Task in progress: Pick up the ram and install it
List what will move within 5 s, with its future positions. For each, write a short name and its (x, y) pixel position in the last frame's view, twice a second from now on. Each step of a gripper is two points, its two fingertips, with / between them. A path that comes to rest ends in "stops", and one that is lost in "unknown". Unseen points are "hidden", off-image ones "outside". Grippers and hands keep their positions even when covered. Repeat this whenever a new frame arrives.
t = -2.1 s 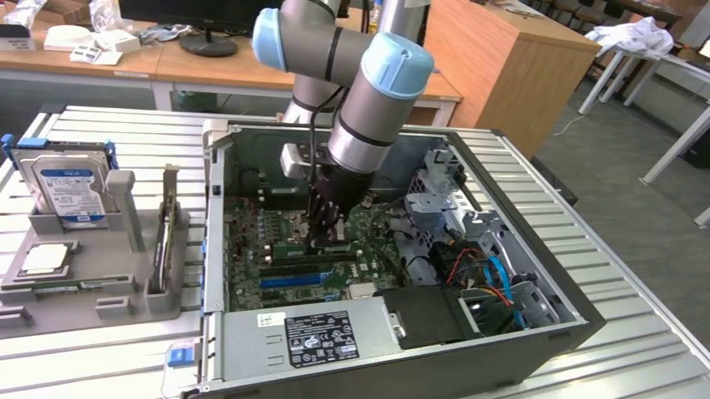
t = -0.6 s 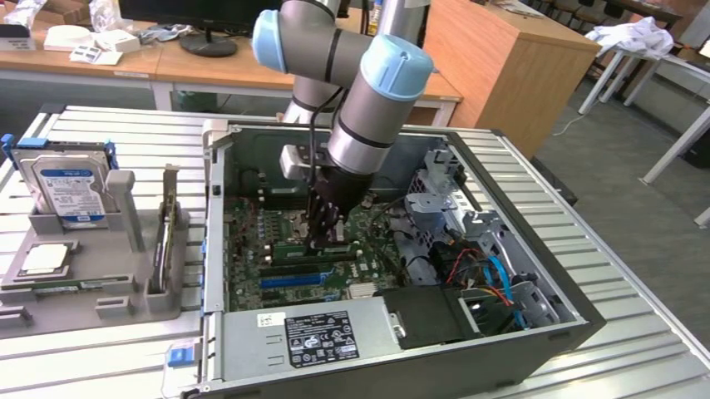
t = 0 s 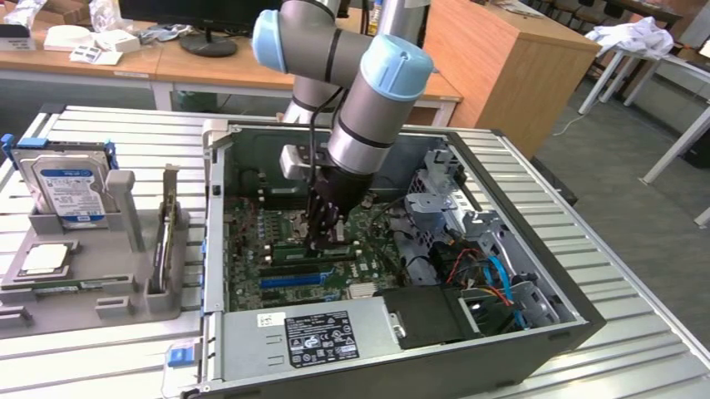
black robot gripper: (311, 256)/(309, 244) (311, 256)/(309, 243) (313, 246)/(312, 235) (314, 238)/(313, 228) (318, 237)/(317, 226) (324, 235)/(323, 225) (327, 227)/(326, 218) (330, 220)/(328, 211) (333, 213)/(331, 203) (336, 205)/(334, 196) (337, 201)/(335, 192)

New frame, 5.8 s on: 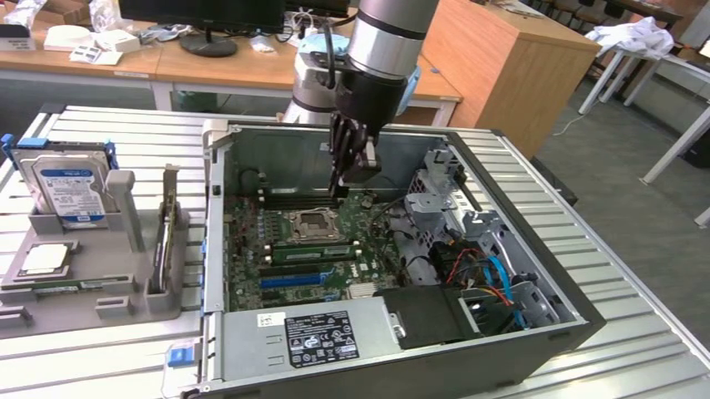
black robot gripper: (339, 195)/(337, 186) (339, 195)/(338, 187) (339, 195)/(338, 188) (340, 195)/(339, 191) (340, 198)/(339, 195) (338, 204)/(338, 201) (342, 208)/(341, 204) (349, 211)/(348, 207) (361, 213)/(359, 210) (363, 217)/(362, 214) (363, 221)/(362, 218)

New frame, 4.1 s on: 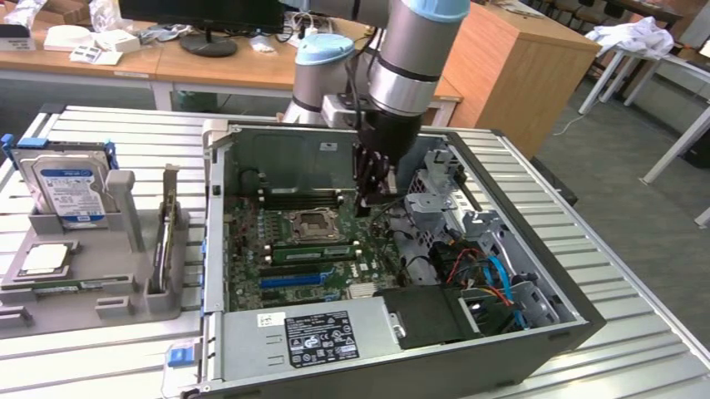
black robot gripper: (363, 214)/(362, 211) (363, 218)/(362, 215) (363, 222)/(362, 219) (363, 226)/(362, 223) (363, 231)/(362, 227) (359, 235)/(357, 231) (354, 239)/(353, 236) stops

